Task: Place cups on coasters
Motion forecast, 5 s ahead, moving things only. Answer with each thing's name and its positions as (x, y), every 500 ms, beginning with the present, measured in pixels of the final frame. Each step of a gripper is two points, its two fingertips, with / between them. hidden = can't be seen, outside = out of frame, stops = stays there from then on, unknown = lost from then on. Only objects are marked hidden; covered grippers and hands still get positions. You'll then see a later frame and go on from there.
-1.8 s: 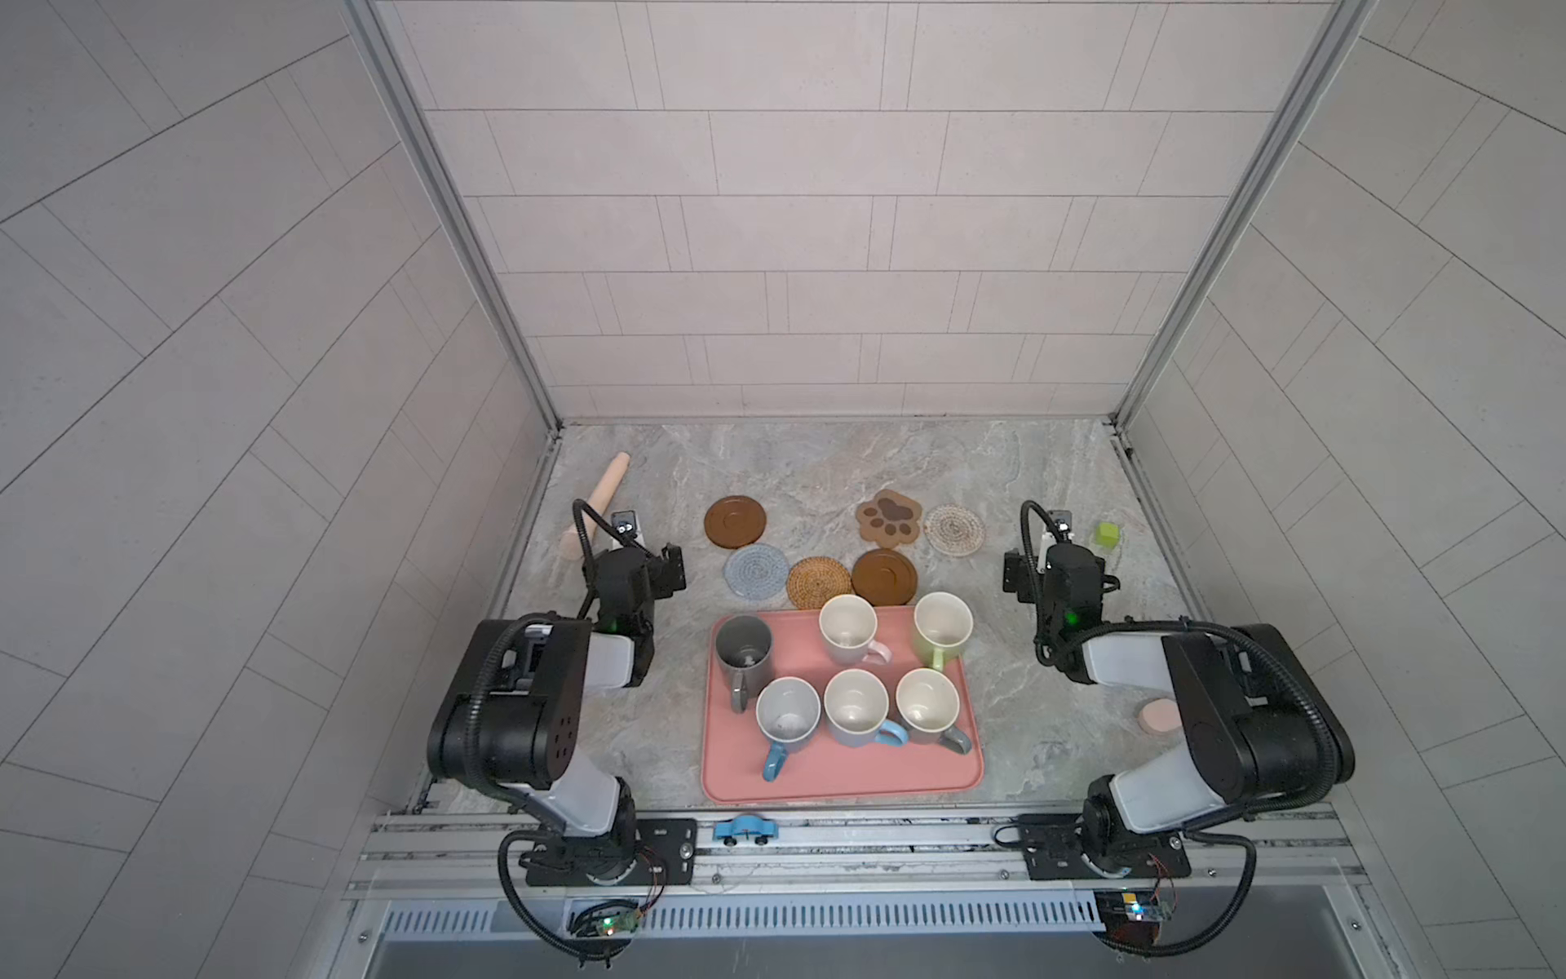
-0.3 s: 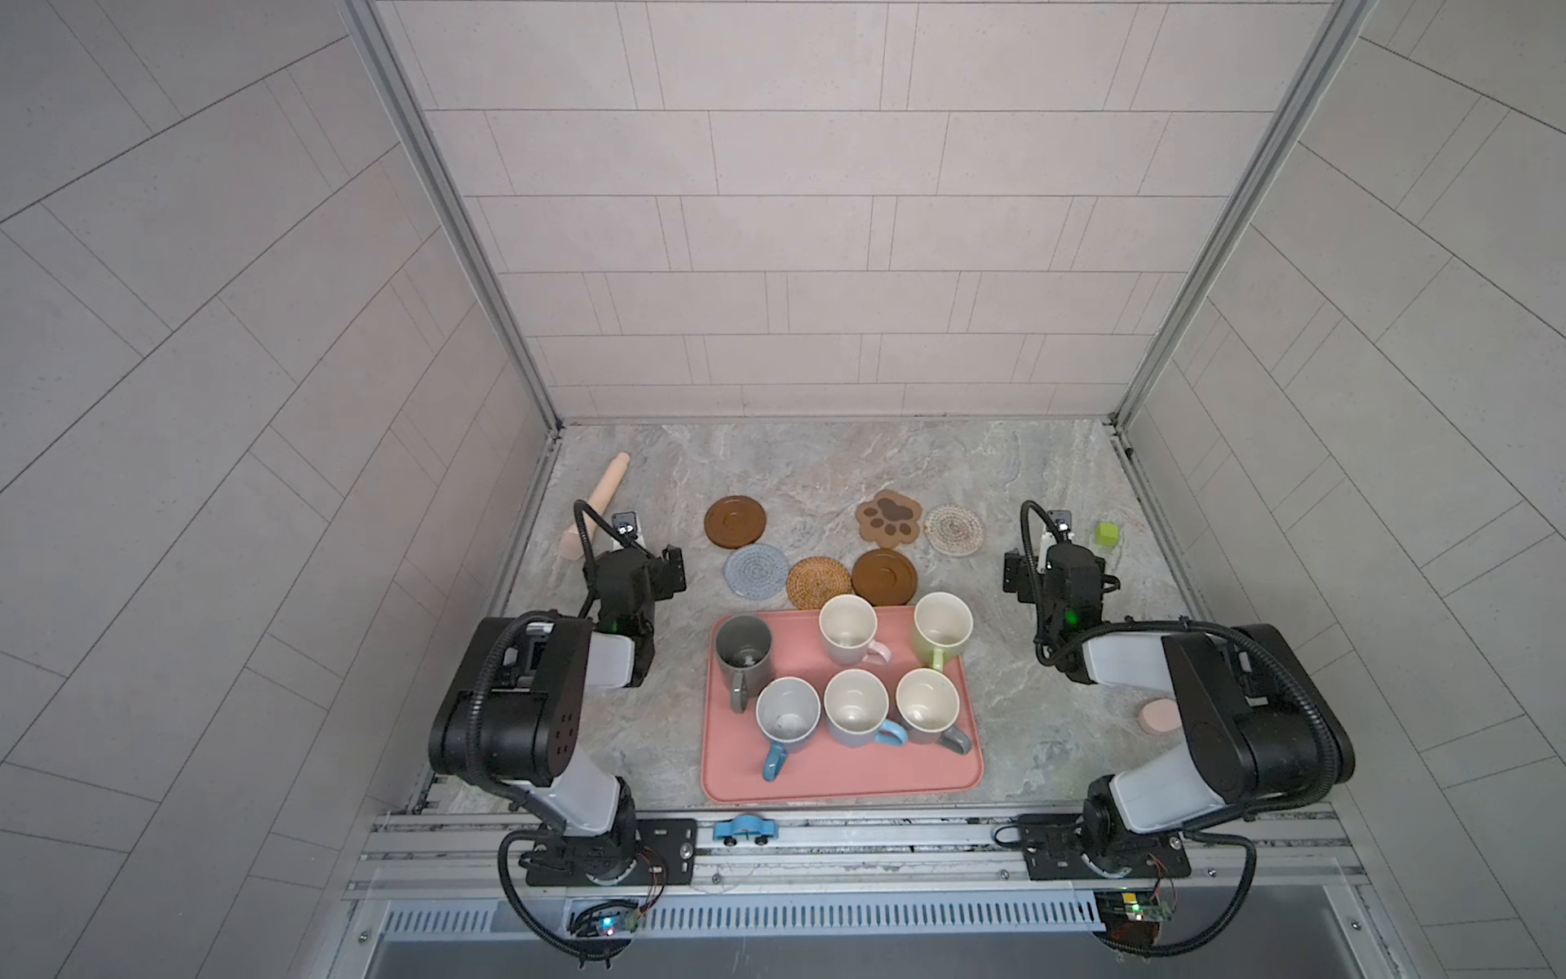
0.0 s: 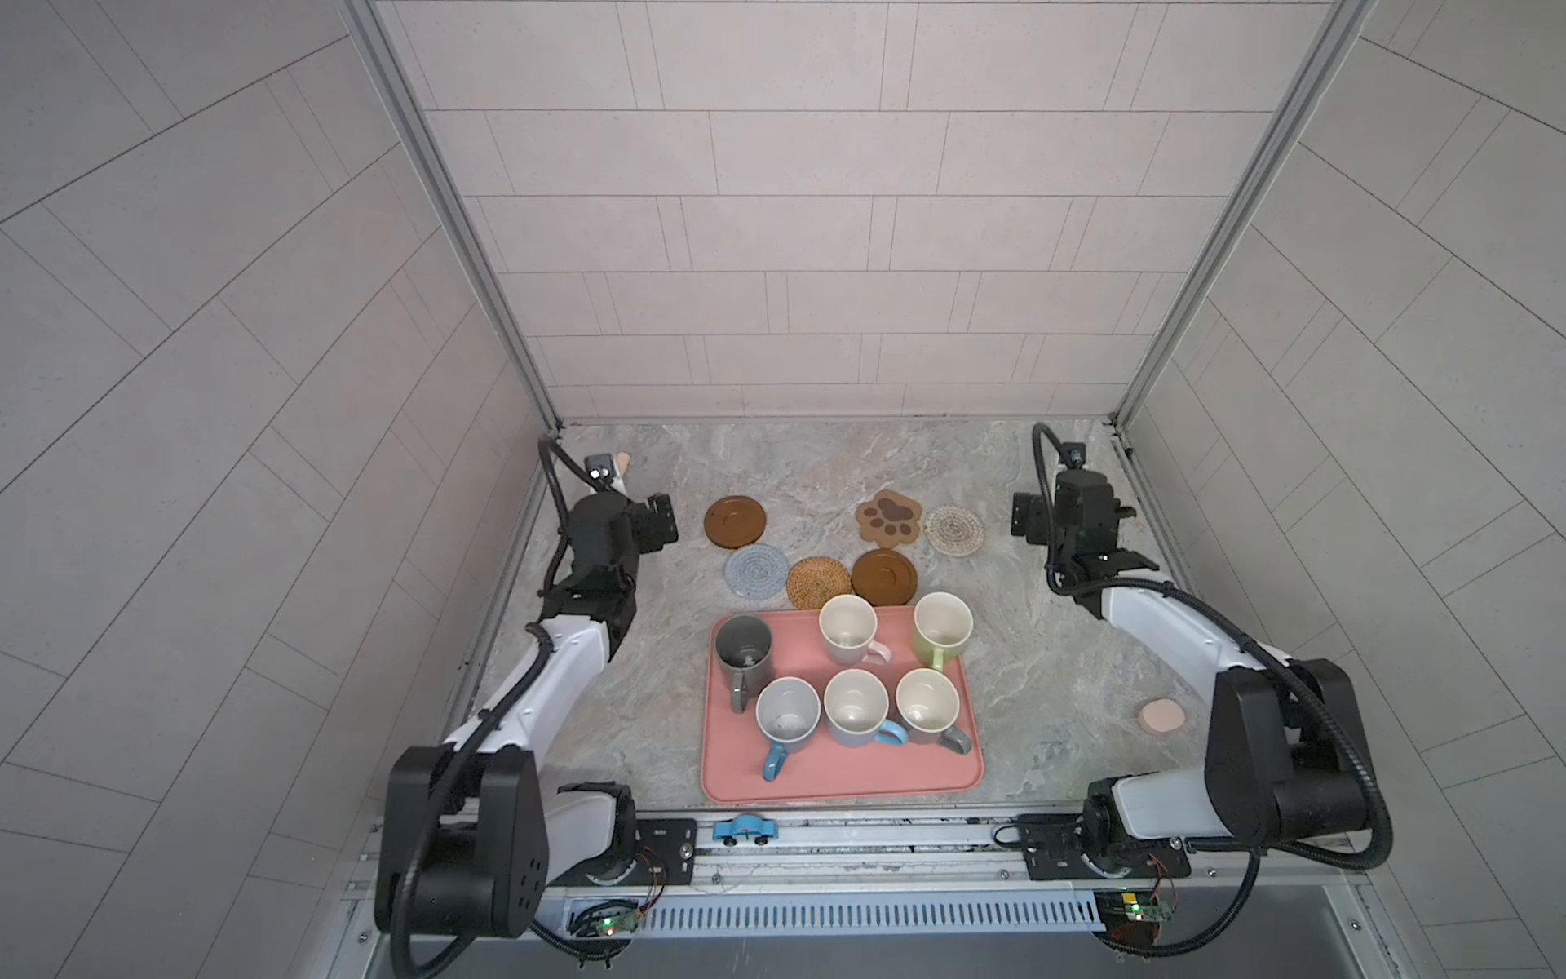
round brown wooden coaster: (734, 521) (734, 521) (734, 521) (734, 521) (734, 521) (734, 521) (734, 521) (731, 523) (716, 529) (707, 536) (699, 542)
left gripper: (609, 538)/(648, 538) (683, 529)/(719, 529) (702, 526)/(734, 519) (694, 530)/(725, 519) (688, 534)/(716, 520) (688, 534)/(714, 520) (689, 530)/(716, 519) (686, 533)/(713, 522) (667, 542)/(697, 532) (657, 552)/(688, 539) (649, 557)/(681, 543)
right gripper: (1040, 529)/(1079, 529) (1035, 558)/(1072, 563) (1047, 600)/(1081, 607) (1053, 604)/(1087, 612) (1057, 608)/(1091, 617) (1057, 614)/(1091, 624) stops

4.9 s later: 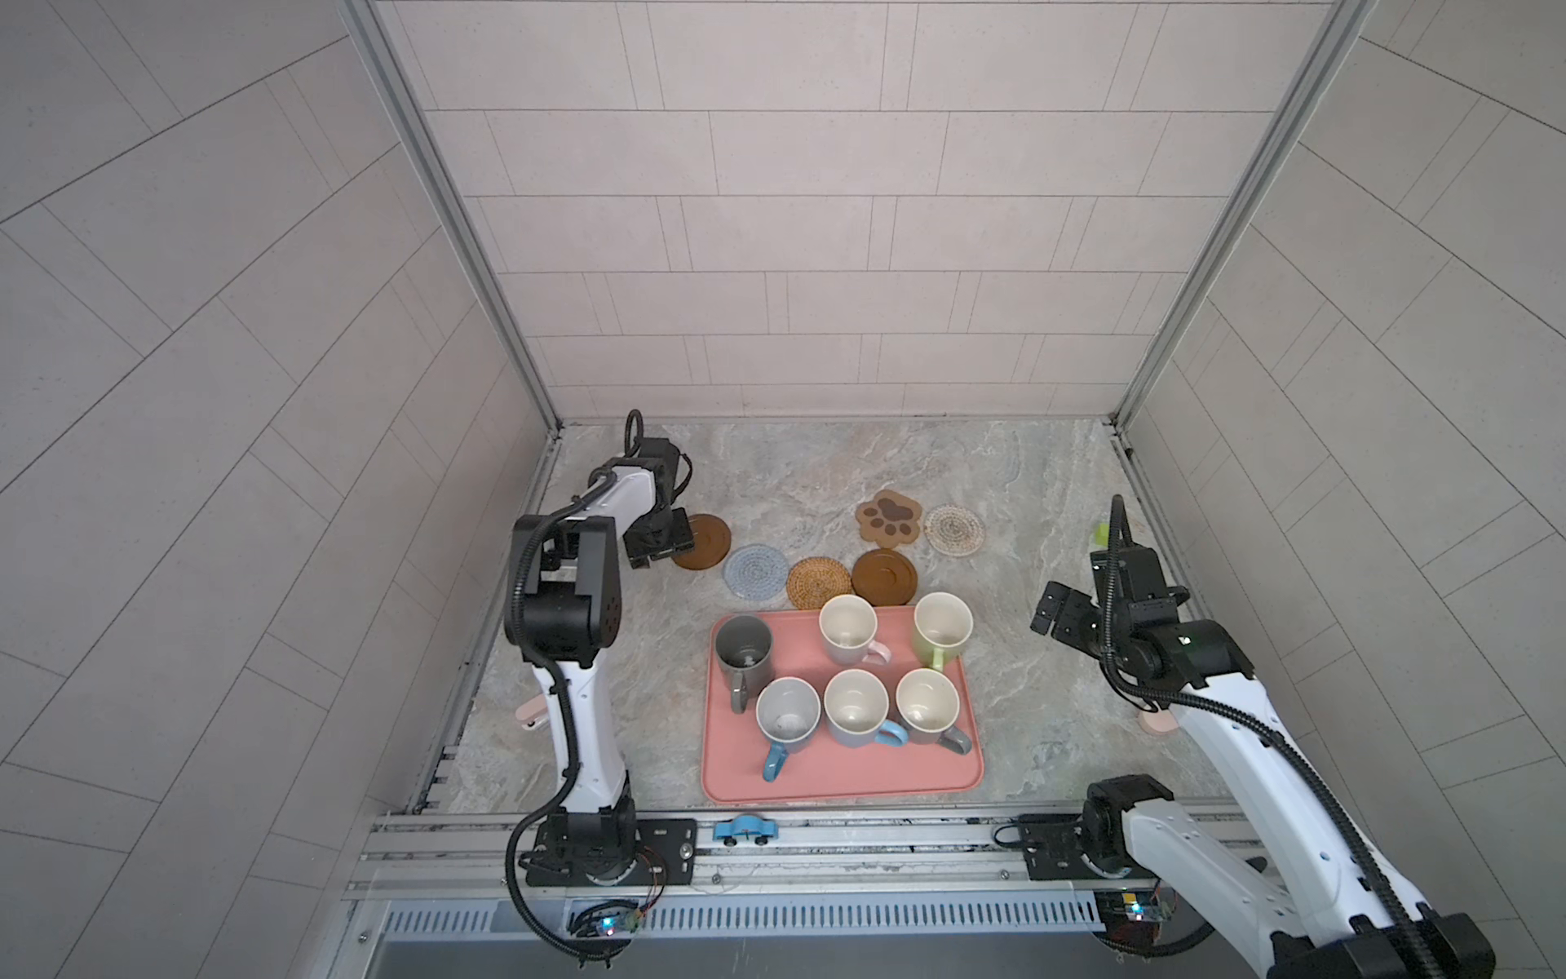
left gripper: (648, 560)/(680, 546) (650, 544)/(682, 532) (703, 548)/(733, 538) (743, 556)/(772, 547) (745, 562)/(775, 553) (748, 571)/(776, 561) (749, 575)/(776, 565) (749, 574)/(776, 565) (751, 568)/(778, 558) (757, 557)/(784, 547) (760, 547)/(787, 538)
right gripper: (1060, 624)/(1094, 634) (1062, 616)/(1096, 628) (1062, 614)/(1096, 627) (1061, 612)/(1095, 624) (1057, 609)/(1091, 620) (1050, 599)/(1084, 609) (1042, 586)/(1077, 595) (1035, 576)/(1069, 583) (1029, 565)/(1063, 573) (1025, 559)/(1059, 567) (1022, 553)/(1056, 560)

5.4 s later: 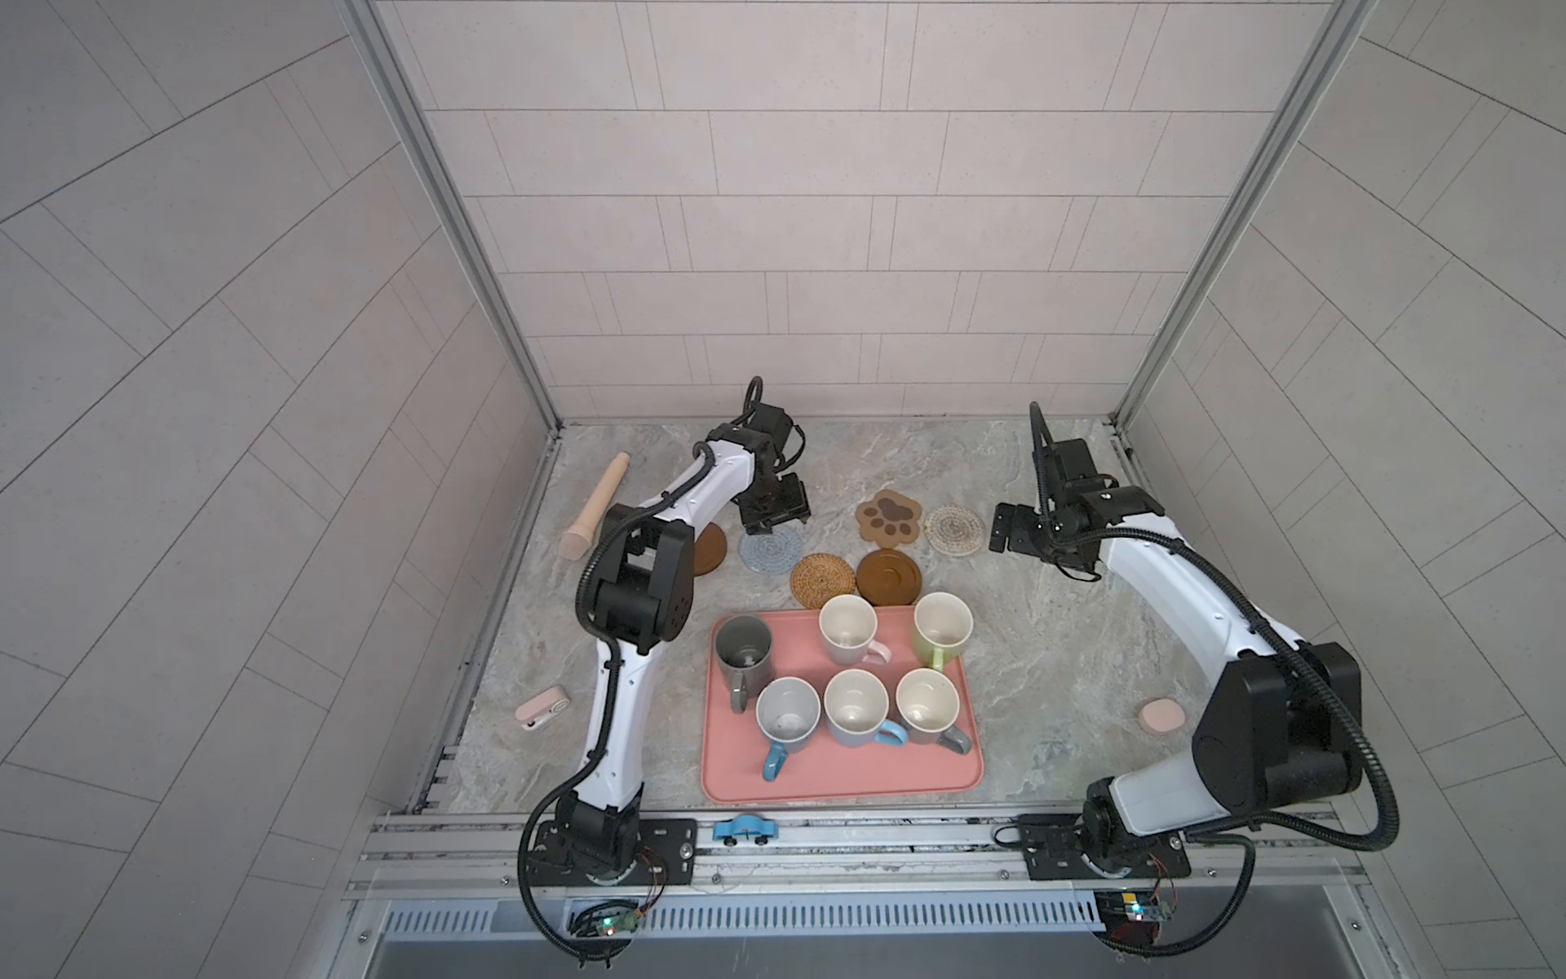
tan rattan coaster: (822, 580) (822, 580) (822, 580) (822, 580) (826, 579) (838, 564) (842, 557) stops
left gripper: (759, 534)/(786, 526) (766, 534)/(793, 529) (807, 563)/(834, 558) (807, 578)/(834, 570) (811, 579)/(838, 571) (823, 561)/(850, 554) (828, 554)/(854, 547) (829, 548)/(856, 540) (827, 544)/(854, 537) (820, 530)/(847, 523) (798, 517)/(825, 509)
right gripper: (1018, 541)/(1052, 548) (996, 531)/(1030, 534) (996, 529)/(1030, 531) (1001, 529)/(1035, 531) (1006, 531)/(1040, 534) (1011, 534)/(1045, 536) (1011, 533)/(1045, 536) (1013, 531)/(1047, 533) (1013, 529)/(1047, 531) (1010, 527)/(1044, 530) (982, 529)/(1014, 529)

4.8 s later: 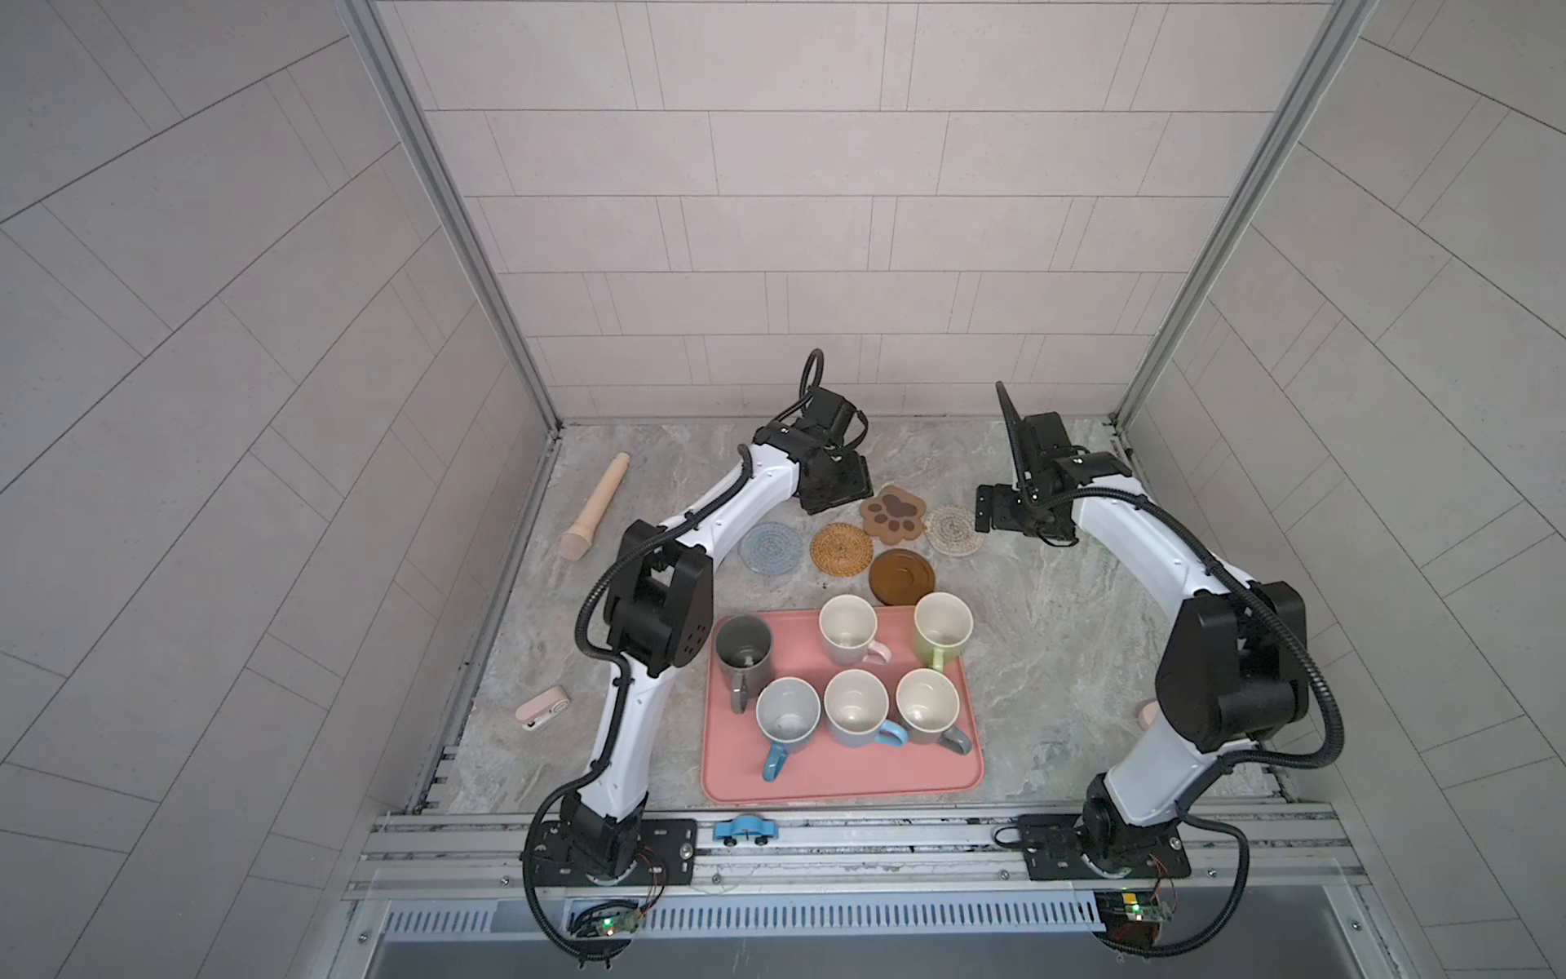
round brown wooden coaster: (900, 578) (900, 578) (900, 578) (900, 578) (922, 574) (964, 571) (1010, 568) stops
left gripper: (815, 512)/(842, 504) (773, 526)/(800, 516) (765, 536)/(792, 525) (760, 538)/(786, 526) stops
right gripper: (1001, 524)/(1035, 526) (954, 536)/(984, 534) (920, 563)/(943, 556) (909, 576)/(931, 568) (925, 574)/(947, 566) (964, 571)/(986, 564) (1008, 568)/(1030, 563) (975, 546)/(998, 541) (931, 519)/(956, 514) (904, 507)/(927, 503) (880, 498)/(903, 495)

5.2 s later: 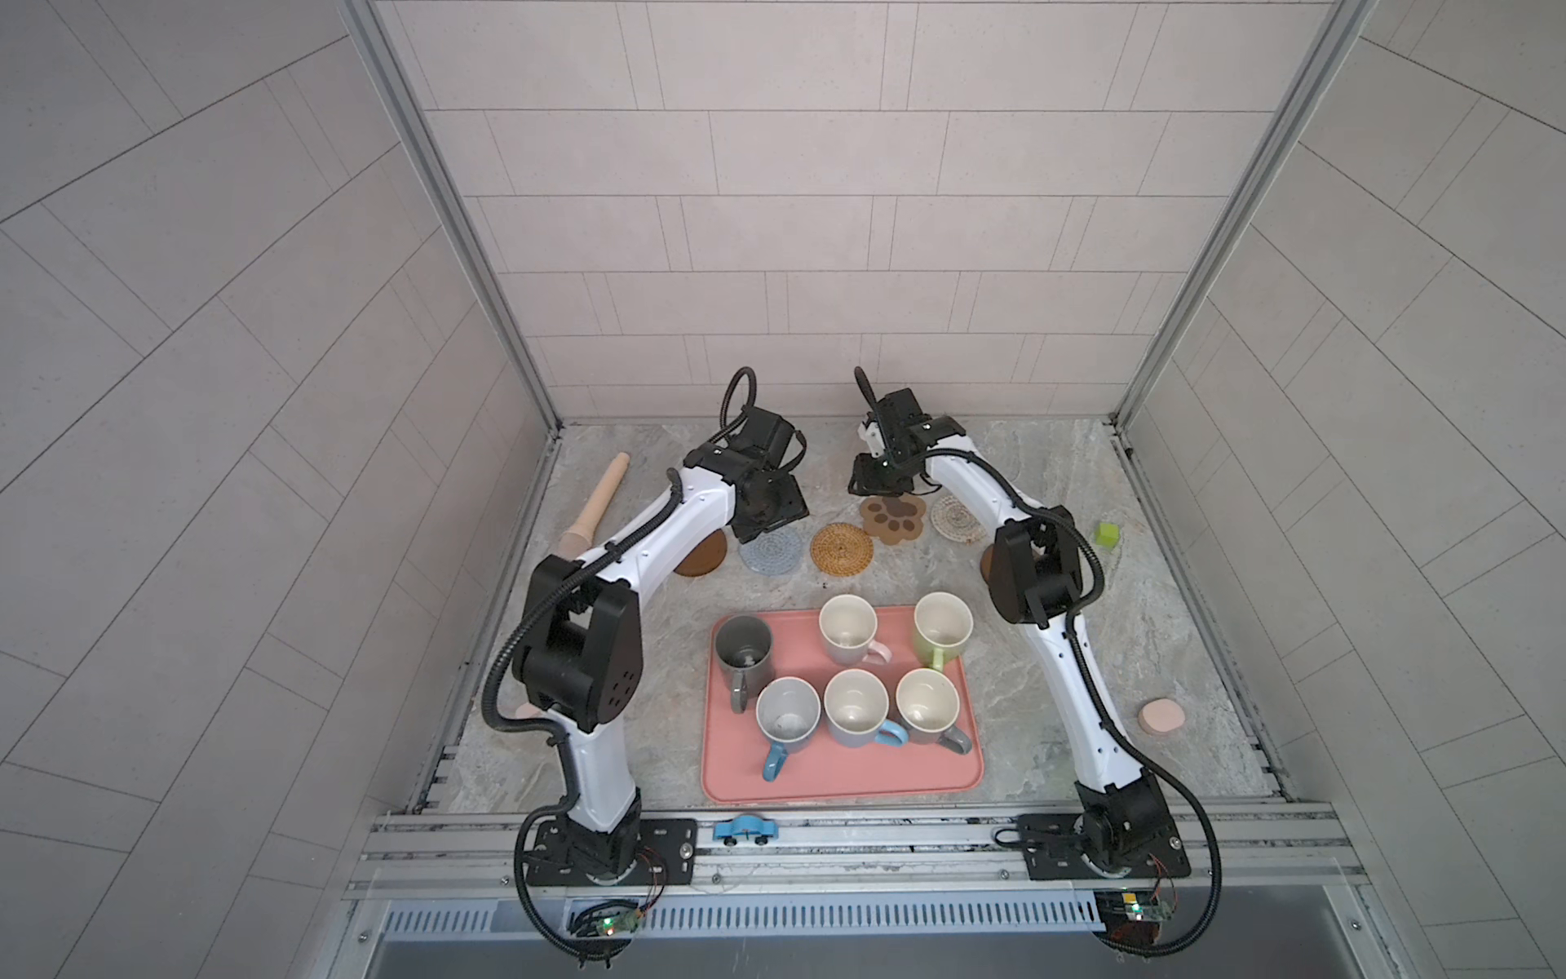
paw-shaped cork coaster: (893, 514) (895, 516) (900, 523) (913, 539) stops
right gripper: (871, 494)/(893, 492) (876, 497)/(898, 493) (884, 504)/(906, 499) (897, 514)/(919, 510) (905, 510)/(927, 505) (940, 506)/(962, 503) (969, 516)/(991, 515) (983, 530)/(1005, 530) (997, 545)/(1019, 545) (1011, 554)/(1033, 555) (1025, 558)/(1047, 560)

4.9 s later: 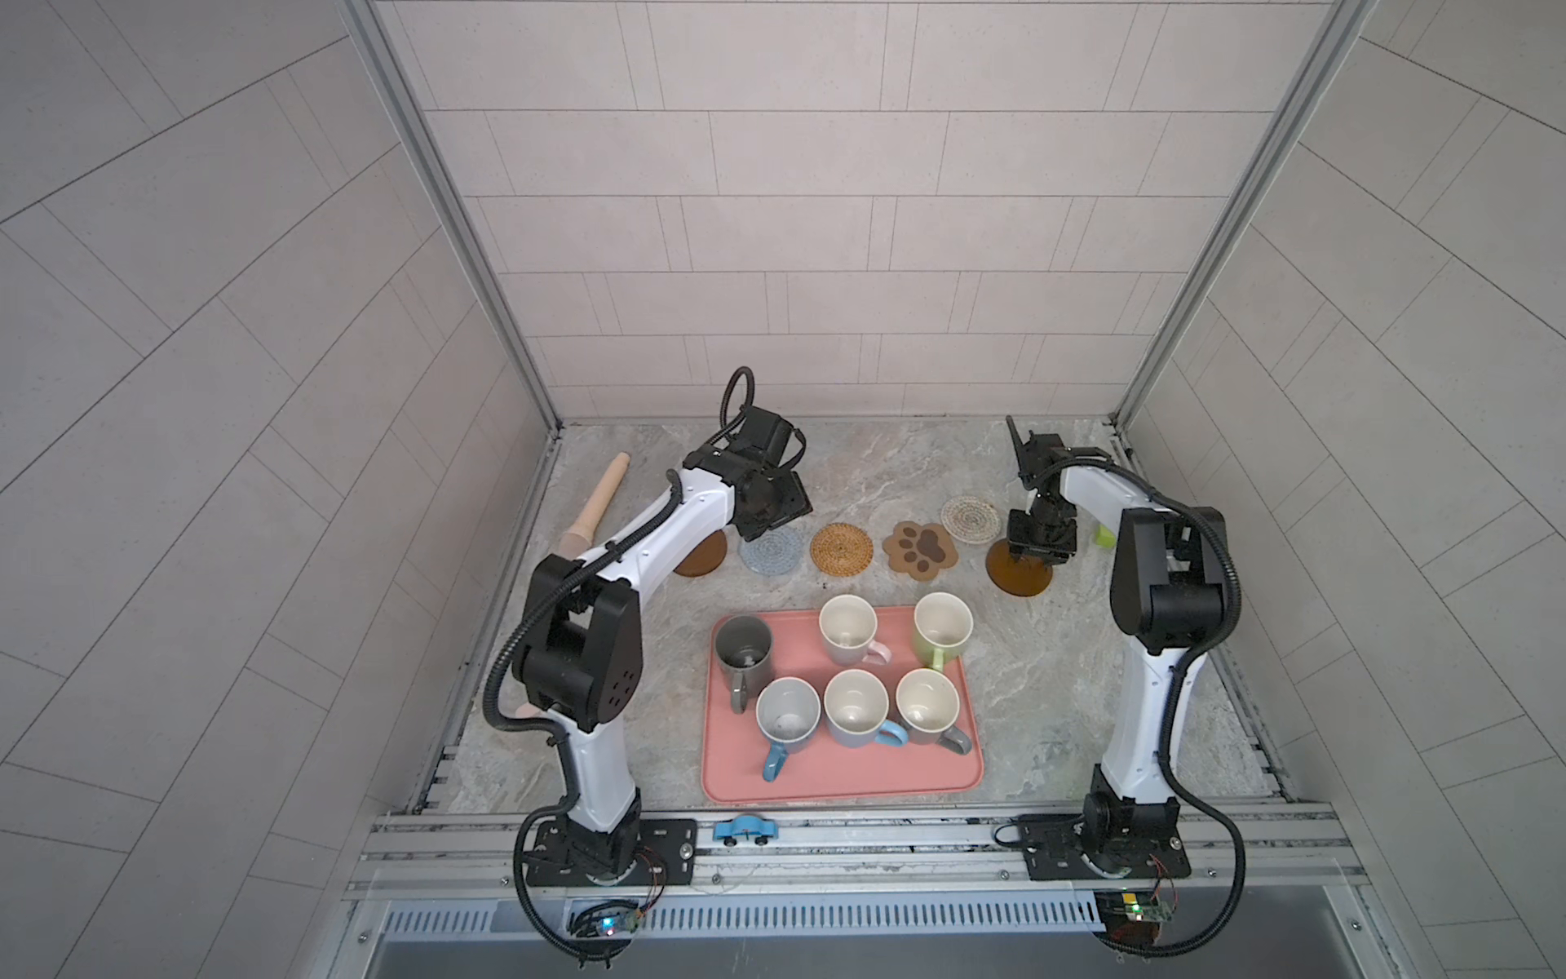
round brown wooden coaster: (1020, 568) (1047, 565) stops
right gripper: (1020, 558)/(1042, 560) (1045, 556)/(1067, 558) (1047, 538)/(1069, 541) (995, 517)/(1018, 519) (971, 512)/(993, 514) (977, 523)/(999, 525) (984, 531)/(1006, 534) (986, 534)/(1008, 536) (996, 525)/(1018, 528) (1024, 527)/(1046, 530) (1045, 553)/(1067, 558)

